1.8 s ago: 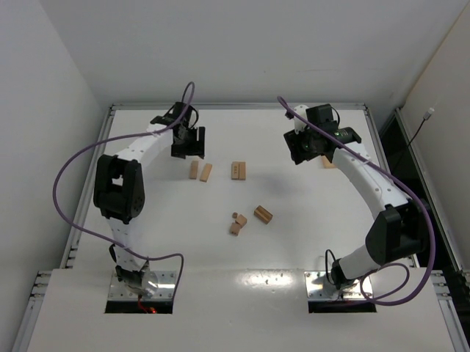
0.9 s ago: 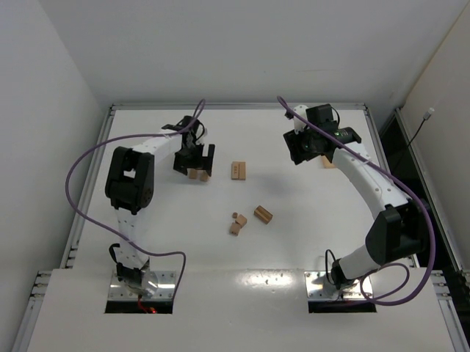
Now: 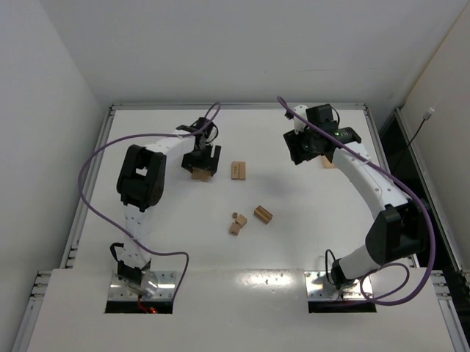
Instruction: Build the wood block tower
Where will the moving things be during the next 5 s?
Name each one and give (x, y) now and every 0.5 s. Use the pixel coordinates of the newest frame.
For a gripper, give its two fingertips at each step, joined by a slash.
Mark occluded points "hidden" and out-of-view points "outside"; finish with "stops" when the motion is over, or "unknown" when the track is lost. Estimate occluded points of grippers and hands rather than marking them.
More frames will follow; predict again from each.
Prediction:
long wooden block: (197, 169) (202, 172) (207, 183) (217, 177) (226, 171) (231, 171) (234, 169) stops
long wooden block: (206, 172) (209, 173) (213, 184) (224, 177) (233, 172) (238, 172) (241, 170) stops
robot's left gripper: (197, 173)/(214, 175) (204, 173)/(215, 175) (209, 184)/(218, 184) (215, 185)/(226, 185) (231, 172)/(241, 172) (232, 172)/(242, 172) (235, 172)/(245, 172) (237, 169)/(247, 169) (236, 170)/(246, 170) (236, 170)/(247, 171) (231, 171)/(252, 173)

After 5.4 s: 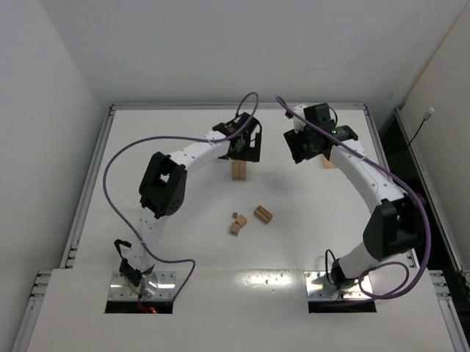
robot's left gripper: (232, 159)/(255, 161) (192, 115)/(220, 117) (131, 156)/(156, 150) (127, 169)/(152, 160) (124, 171)/(149, 161) (125, 170)/(149, 161) stops
robot's right gripper: (293, 157)/(304, 152) (277, 190)/(283, 175) (251, 215)/(247, 200) (244, 223)/(255, 207) (233, 230)/(246, 210) (237, 240)/(249, 221) (231, 235)/(243, 216) (232, 237)/(244, 218) (234, 234)/(241, 223) (232, 236)/(242, 222) (232, 236)/(238, 226)

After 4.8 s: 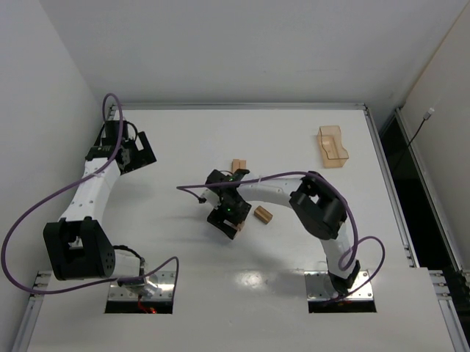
wooden cube: (240, 222) (241, 222) hidden (248, 212) hidden hidden (250, 199) (250, 198) (250, 198) (251, 198) (249, 194)
wooden cube: (235, 229) (236, 228) hidden hidden hidden hidden (246, 205) stops
robot's left gripper: (128, 170)/(152, 161) (128, 170)/(153, 160) (130, 171)/(154, 162) (133, 171)/(157, 162) (133, 171)/(157, 162) (134, 171)/(158, 162) (134, 171)/(158, 162) (135, 171)/(158, 162) stops
robot's right gripper: (232, 238)/(240, 224) (232, 236)/(239, 225) (238, 226)/(243, 214) (244, 221)/(248, 209) (247, 210)/(251, 199) (247, 209)/(252, 198) (246, 211)/(252, 197) (243, 211)/(251, 196) (244, 209)/(251, 196) (245, 209)/(252, 198) (245, 206)/(250, 194)

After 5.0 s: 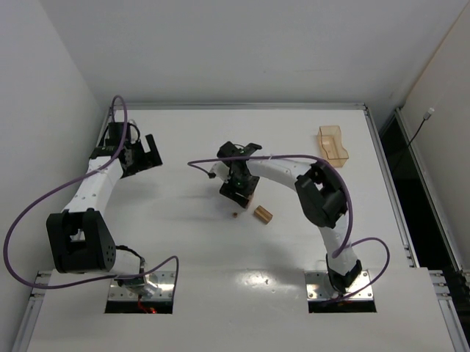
wooden cube: (249, 194) hidden hidden hidden (243, 158) (241, 159) stops
wooden cube: (245, 202) hidden hidden hidden (242, 165) stops
robot's left gripper: (138, 172)/(161, 164) (146, 171)/(168, 166) (148, 172)/(170, 167) (148, 172)/(171, 167) (149, 173)/(171, 167) (149, 172)/(171, 167) (149, 172)/(171, 166) (149, 172)/(171, 166) (149, 172)/(171, 167) (148, 172)/(170, 167) (142, 172)/(165, 166)
robot's right gripper: (245, 206)/(250, 194) (250, 168)/(251, 155) (249, 172)/(247, 160) (247, 168)/(245, 156) (243, 172)/(242, 161) (240, 171)/(239, 160) (240, 171)/(239, 160) (240, 171)/(239, 159) (238, 176)/(237, 157) (235, 133)/(244, 111) (276, 206)/(289, 193)

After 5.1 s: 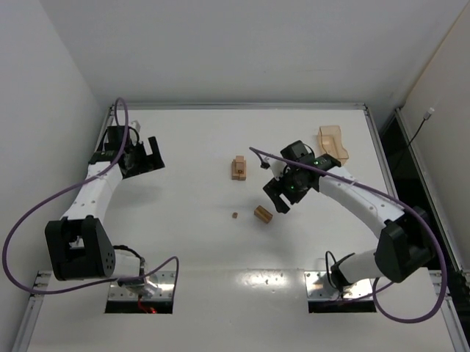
darker glossy wooden block: (263, 214) (263, 214) (264, 214) (255, 187) (243, 149) (244, 147) (241, 150) (242, 153) stops
robot's left gripper: (141, 172)/(165, 165) (141, 172)/(164, 165) (141, 172)/(164, 165) (141, 173)/(164, 166) (131, 176)/(154, 164) (130, 177)/(153, 165) stops
robot's right gripper: (277, 210)/(289, 198) (257, 219)/(267, 205) (258, 221)/(267, 209) (261, 215)/(263, 211) (243, 137)/(247, 135) (240, 148)/(245, 147) (237, 150)/(242, 149) (239, 156)/(244, 156) stops

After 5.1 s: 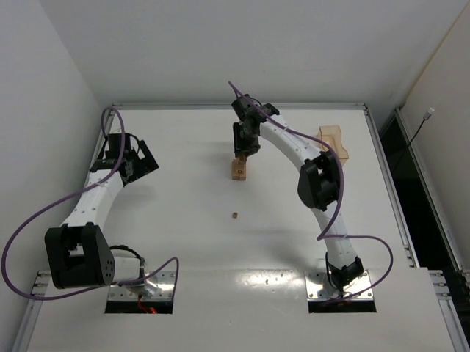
robot's left gripper: (132, 179)/(155, 168) (132, 179)/(155, 168) (132, 179)/(155, 168) (133, 180)/(155, 169) (133, 183)/(156, 171) (161, 178)/(182, 177) (230, 192)/(236, 199) (222, 212)/(224, 219) (231, 210)/(235, 215) (237, 199)/(244, 203) (231, 212)/(238, 216)
robot's right gripper: (237, 156)/(243, 156) (238, 158)/(243, 158) (236, 159)/(244, 159) (232, 159)/(245, 159) (233, 154)/(247, 152) (273, 186)/(277, 174) (293, 200)/(296, 188) (305, 189)/(311, 178) (307, 187)/(314, 177) stops

